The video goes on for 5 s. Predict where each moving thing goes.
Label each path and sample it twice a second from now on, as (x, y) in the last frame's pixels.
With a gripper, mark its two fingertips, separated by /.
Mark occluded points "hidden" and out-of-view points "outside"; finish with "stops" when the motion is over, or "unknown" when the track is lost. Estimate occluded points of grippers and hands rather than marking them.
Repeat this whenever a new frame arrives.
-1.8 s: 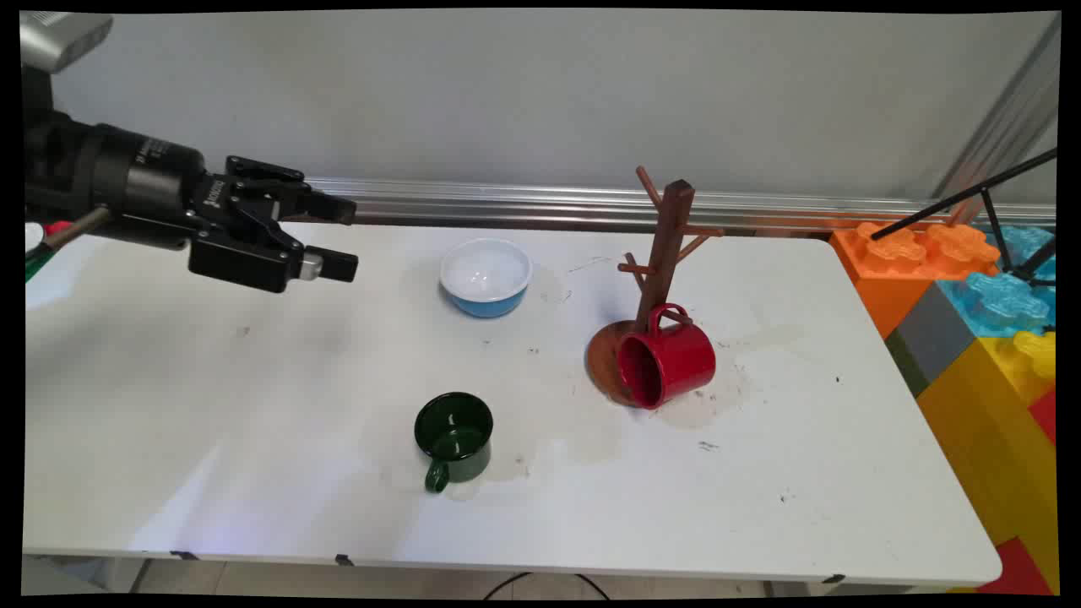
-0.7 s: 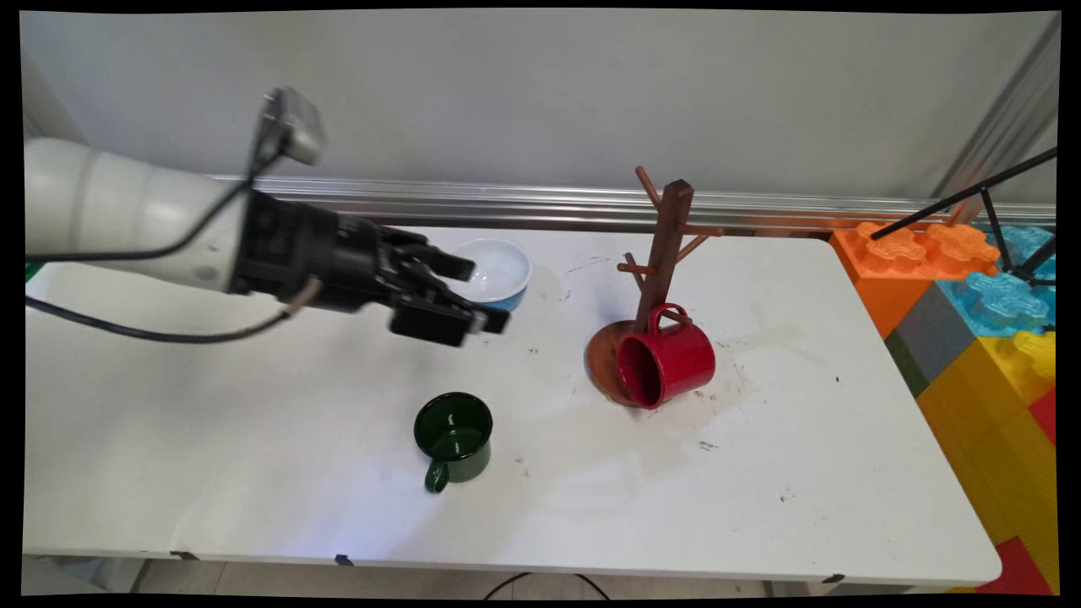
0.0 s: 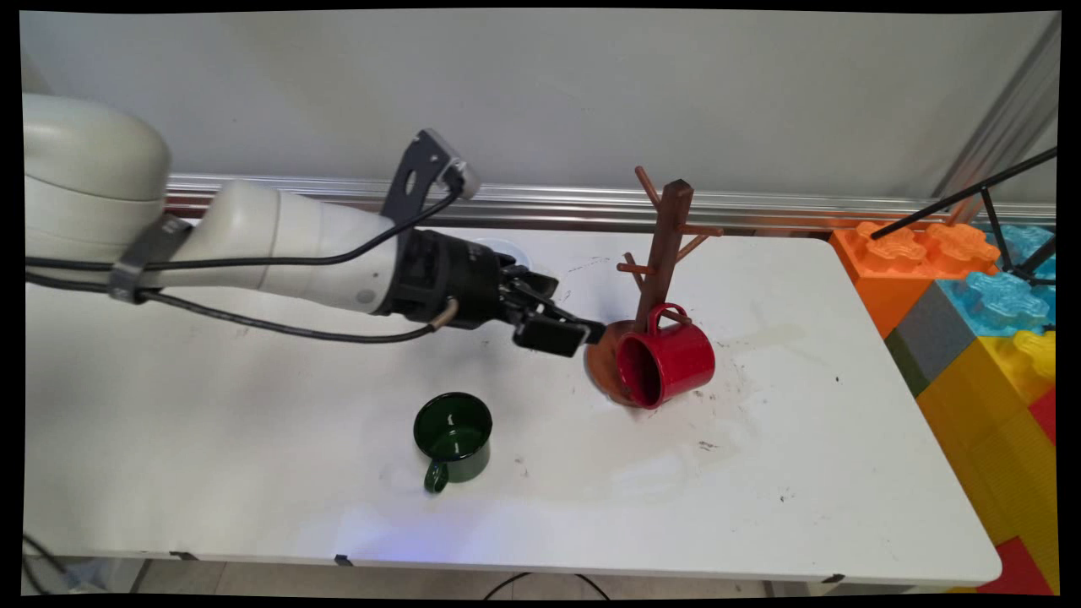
red mug: (667, 361) (667, 361) (667, 361) (667, 361) (667, 361) (667, 361) (667, 361) (667, 361) (668, 357) (678, 348) (692, 344)
black robot gripper: (605, 333)/(557, 285) (641, 328)/(591, 284) (671, 361)/(618, 314) (672, 377)/(619, 331) (674, 392)/(621, 347) (681, 402)/(626, 359) (697, 401)/(640, 360) (710, 397)/(652, 360) (700, 381)/(675, 366) (705, 372)/(694, 365) (722, 373)/(711, 366)

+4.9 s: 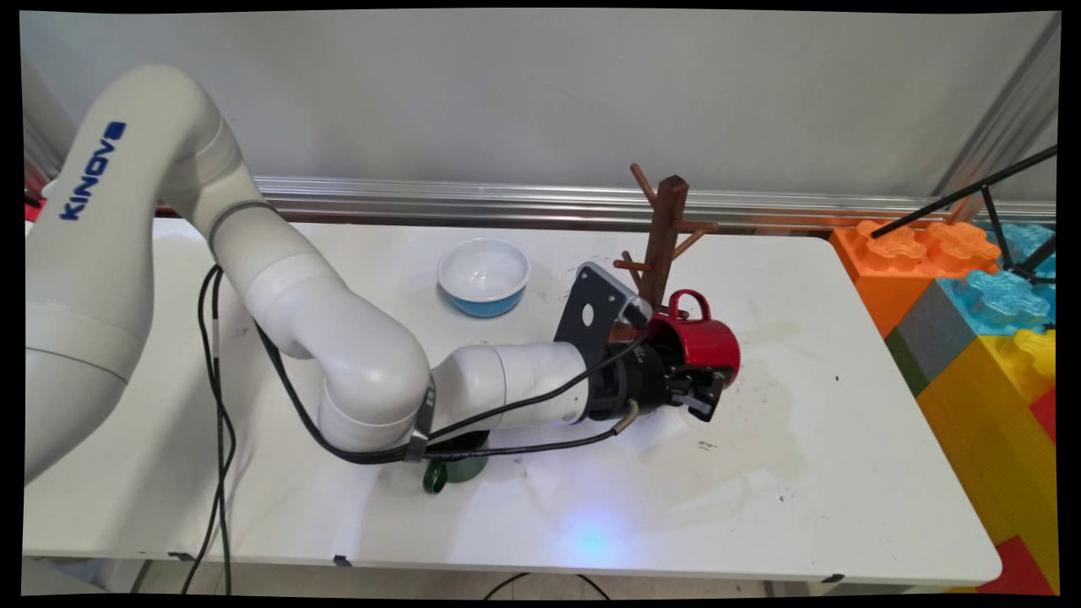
red mug: (691, 345) (697, 338) (680, 333) (661, 324) (638, 297) (541, 281) (444, 266) (433, 260) (435, 256) (437, 252) (443, 270)
black robot gripper: (720, 373)/(709, 367) (735, 372)/(724, 363) (718, 369)/(706, 360) (698, 361)/(686, 353) (674, 336)/(664, 328) (572, 319)/(563, 311) (470, 303)/(463, 294) (451, 300)/(446, 291) (444, 298)/(443, 289) (438, 297)/(439, 287) (437, 313)/(440, 303)

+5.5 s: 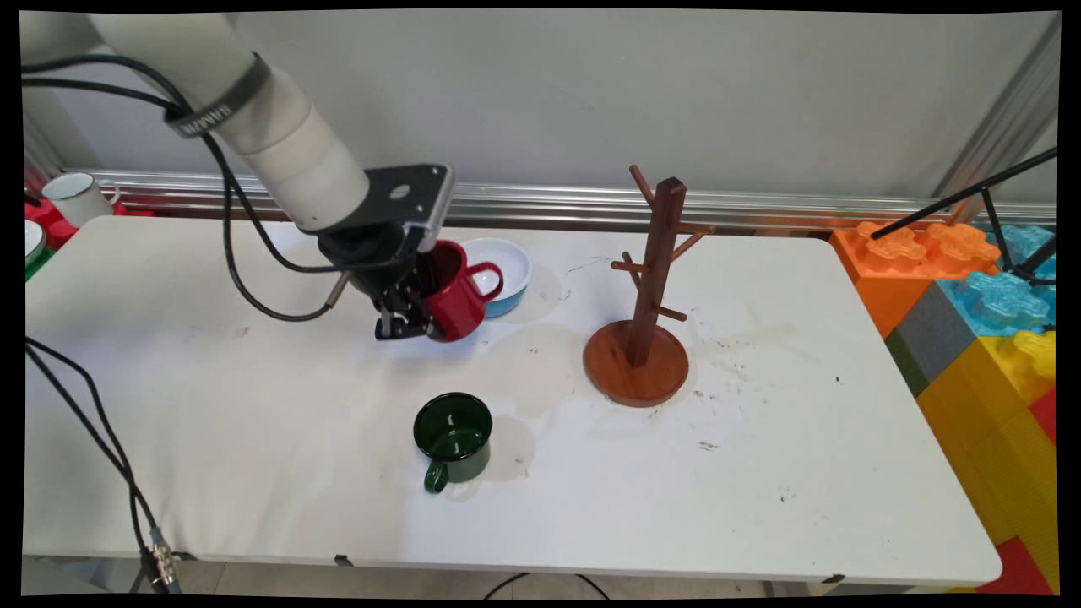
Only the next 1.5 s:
red mug: (449, 289) (452, 316) (455, 327) (458, 334)
black robot gripper: (437, 329)/(441, 319) (436, 353)/(441, 343) (439, 362)/(444, 352) (440, 367)/(445, 356)

